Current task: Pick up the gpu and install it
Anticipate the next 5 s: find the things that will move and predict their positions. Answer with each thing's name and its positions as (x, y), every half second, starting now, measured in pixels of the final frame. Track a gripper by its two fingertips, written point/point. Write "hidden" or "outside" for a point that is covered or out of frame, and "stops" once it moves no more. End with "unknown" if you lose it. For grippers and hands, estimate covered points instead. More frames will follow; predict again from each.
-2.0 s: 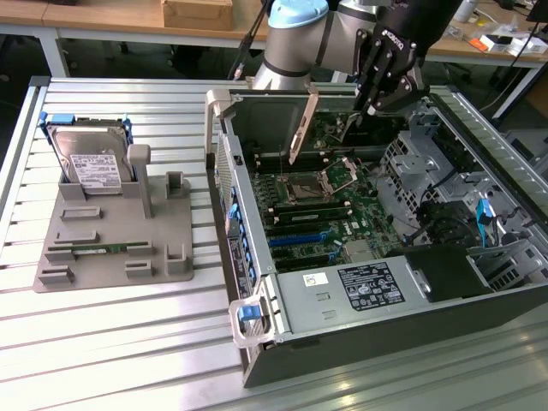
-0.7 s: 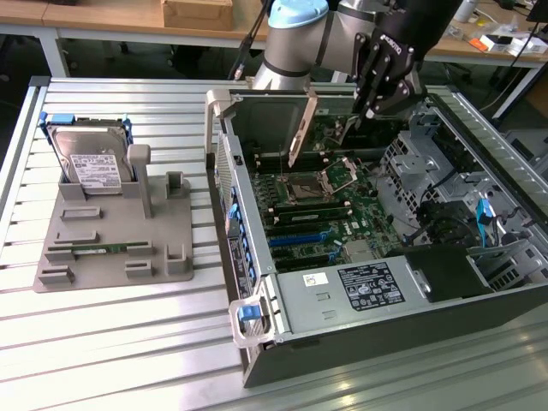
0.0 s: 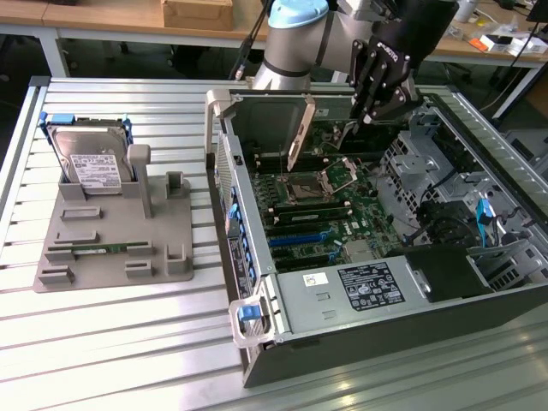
graphics card with metal bracket: (345, 138) (344, 138) (344, 139) (343, 140) (343, 141) (343, 142) (342, 144) (342, 145) (341, 147) stops
gripper: (353, 124)/(358, 131) (353, 124)/(358, 132) (352, 125)/(357, 133) (352, 126)/(357, 133) (352, 126)/(357, 134) (351, 128)/(356, 136) (350, 130)/(355, 137) (350, 131)/(355, 138) (349, 132)/(354, 140) stops

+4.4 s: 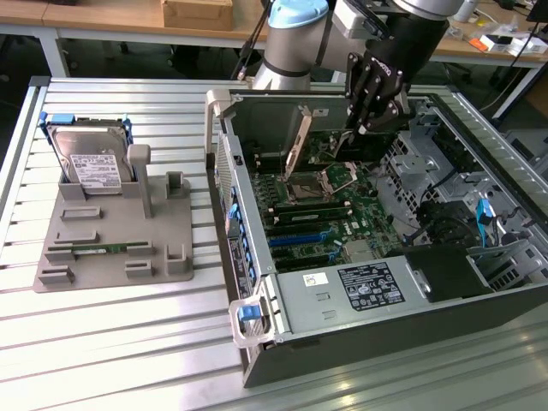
graphics card with metal bracket: (341, 148) (340, 150) (339, 151) (339, 153) (338, 154) (337, 155) (337, 156) (336, 157) (335, 159) stops
gripper: (349, 133)/(354, 141) (348, 135)/(353, 142) (348, 136)/(352, 144) (347, 138)/(352, 145) (346, 140)/(351, 147) (346, 141)/(350, 149) (345, 142)/(350, 150) (345, 143)/(349, 151) stops

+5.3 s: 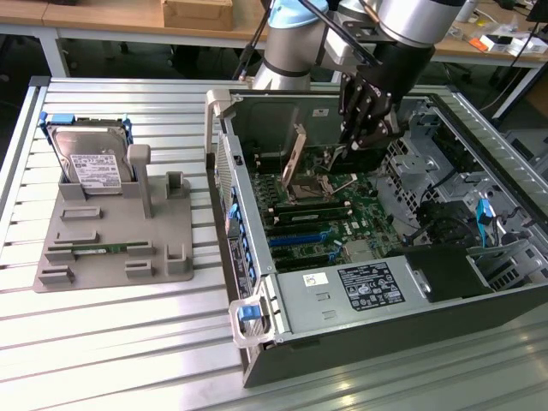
graphics card with metal bracket: (334, 163) (333, 163) (333, 164) (332, 165) (332, 166) (331, 168) (331, 169) stops
gripper: (343, 148)/(347, 156) (342, 149)/(347, 157) (342, 150)/(346, 158) (341, 152)/(346, 159) (341, 153)/(345, 160) (340, 154)/(345, 162) (340, 155)/(344, 163) stops

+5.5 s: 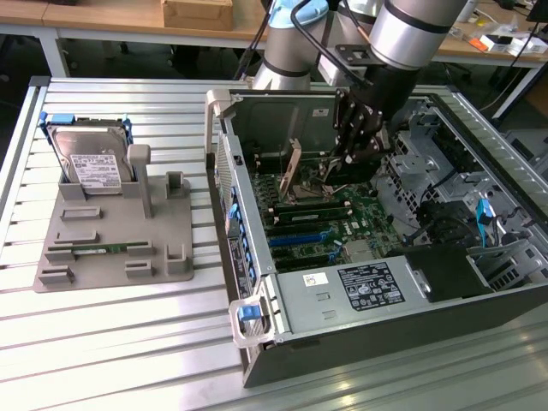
graphics card with metal bracket: (329, 174) (328, 178) (326, 182) (325, 187) (324, 191) (324, 196) (324, 202) (322, 205) (318, 208) (314, 211) (310, 214)
gripper: (338, 161)/(342, 168) (337, 162)/(341, 170) (337, 165)/(342, 173) (336, 169)/(340, 176) (332, 175)/(337, 183) (333, 184)/(338, 192) (334, 188)/(338, 196) (334, 193)/(338, 201) (326, 196)/(330, 205) (321, 200)/(325, 208) (320, 202)/(323, 211)

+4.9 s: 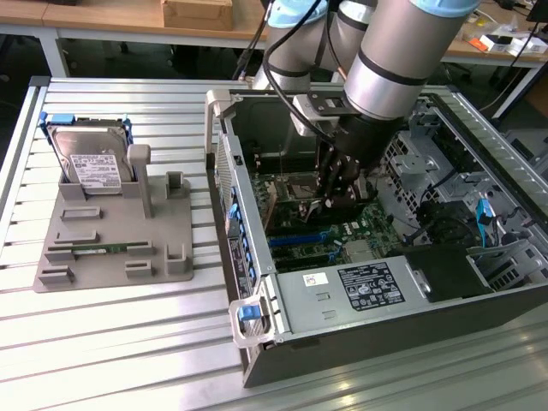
graphics card with metal bracket: (311, 213) (308, 216) (306, 218) (303, 220) (301, 222) (298, 223) (297, 224) (295, 225) stops
gripper: (320, 202)/(324, 210) (319, 204)/(323, 213) (317, 207)/(321, 215) (312, 209)/(316, 218) (309, 211)/(312, 220) (306, 213)/(310, 222) (304, 217)/(308, 225) stops

